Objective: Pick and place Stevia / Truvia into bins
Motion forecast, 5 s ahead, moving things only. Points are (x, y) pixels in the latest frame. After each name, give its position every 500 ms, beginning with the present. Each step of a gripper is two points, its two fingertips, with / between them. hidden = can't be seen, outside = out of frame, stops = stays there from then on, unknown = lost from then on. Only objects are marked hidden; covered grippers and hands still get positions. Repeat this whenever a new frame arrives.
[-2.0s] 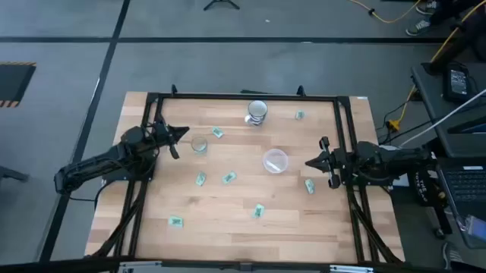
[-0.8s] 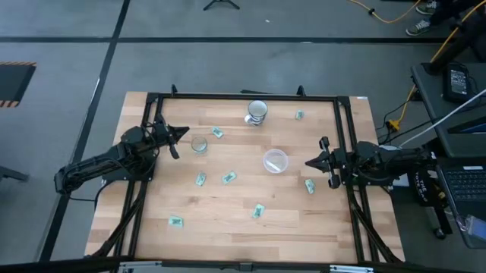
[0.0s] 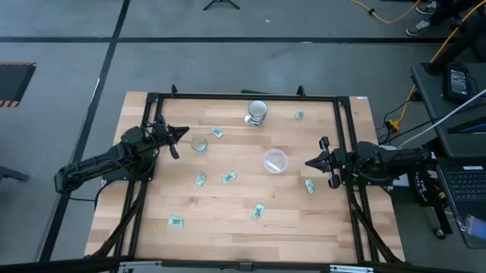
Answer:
robot's right gripper: (306, 164)/(306, 164) (306, 164)/(306, 164) (306, 164)/(306, 164) (306, 164)/(306, 164) (306, 164)/(306, 164) (306, 164)/(306, 164) (306, 164)/(306, 164) (306, 164)/(306, 164) (306, 164)/(306, 164) (307, 158)/(307, 158) (309, 141)/(309, 141)

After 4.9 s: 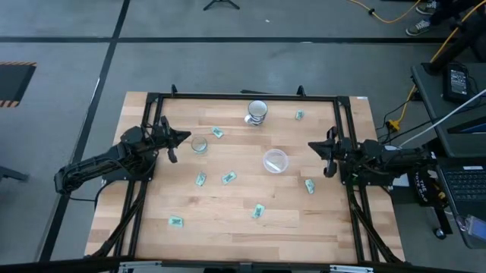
robot's left gripper: (191, 133)/(191, 134) (192, 133)/(192, 134) (199, 127)/(199, 127) (204, 117)/(204, 117) (205, 113)/(205, 113) stops
robot's right gripper: (309, 144)/(309, 144) (306, 135)/(306, 135) (305, 128)/(305, 128) (304, 126)/(304, 125) (302, 118)/(302, 118) (299, 119)/(299, 119) (301, 114)/(301, 113) (299, 110)/(300, 109) (298, 113)/(302, 112) (297, 114)/(304, 114) (295, 116)/(302, 117)

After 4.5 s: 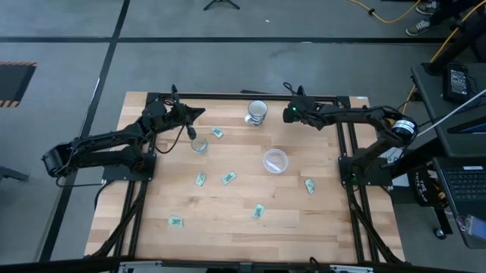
green sweetener packet: hidden hidden hidden hidden hidden hidden hidden (286, 112) (285, 121) (279, 138) (276, 146)
robot's left gripper: (205, 109)/(205, 109) (205, 109)/(205, 109) (205, 109)/(205, 109) (205, 109)/(205, 109) (205, 109)/(205, 109) (205, 109)/(205, 109) (205, 109)/(205, 109) (205, 109)/(205, 109) (205, 110)/(205, 110) (209, 116)/(209, 116) (211, 123)/(211, 123)
robot's right gripper: (297, 114)/(304, 114) (295, 116)/(302, 117) (296, 117)/(303, 117) (297, 116)/(304, 116) (298, 116)/(302, 116) (299, 117)/(300, 117) (291, 118)/(291, 118) (290, 115)/(290, 115) (288, 126)/(288, 126) (282, 144)/(282, 144) (279, 148)/(279, 148)

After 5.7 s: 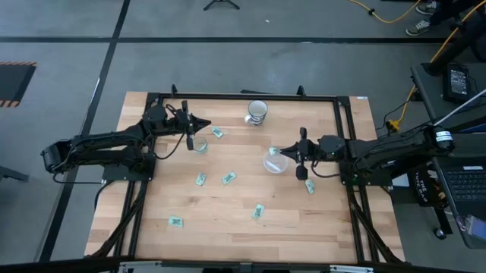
green sweetener packet: (274, 151) (274, 153) (276, 156) hidden hidden hidden hidden (273, 162) stops
robot's right gripper: (279, 152)/(279, 152) (279, 155)/(279, 155) (281, 158)/(281, 158) (279, 163)/(279, 163) (277, 163)/(277, 162) (278, 164)/(278, 161) (280, 158)/(281, 155) (274, 151)/(275, 149) (272, 142)/(272, 142) (272, 136)/(272, 136) (269, 129)/(269, 129)

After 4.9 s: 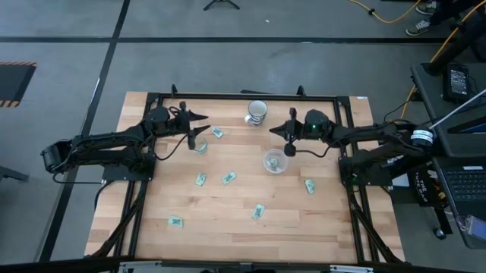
green sweetener packet: (217, 133) (217, 133) (217, 133) (217, 133) (217, 133) (217, 133) (217, 133) (217, 133) (216, 133) hidden (213, 120)
robot's left gripper: (209, 117)/(211, 125) (207, 115)/(211, 121) (206, 113)/(210, 117) (205, 119)/(211, 123) (209, 124)/(214, 128) (211, 127)/(216, 131) (211, 129)/(216, 133) (212, 130)/(215, 133) (213, 131)/(213, 131) (216, 127)/(216, 127) (213, 116)/(213, 116)
robot's right gripper: (270, 131)/(270, 131) (270, 126)/(270, 126) (270, 122)/(270, 122) stops

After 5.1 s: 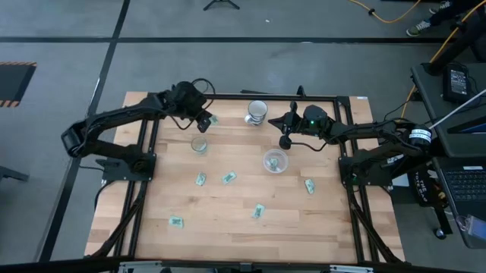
green sweetener packet: (213, 120) (206, 126) (200, 133) (198, 142) (198, 142) (198, 144) stops
robot's left gripper: (211, 115)/(211, 115) (207, 120)/(207, 120) (197, 131)/(197, 131) (195, 139)/(195, 139) (196, 138)/(196, 138) (195, 136)/(195, 136) (196, 140)/(196, 140) (198, 144)/(198, 144) (197, 144)/(198, 144) (197, 142)/(198, 146) (198, 136)/(200, 141)

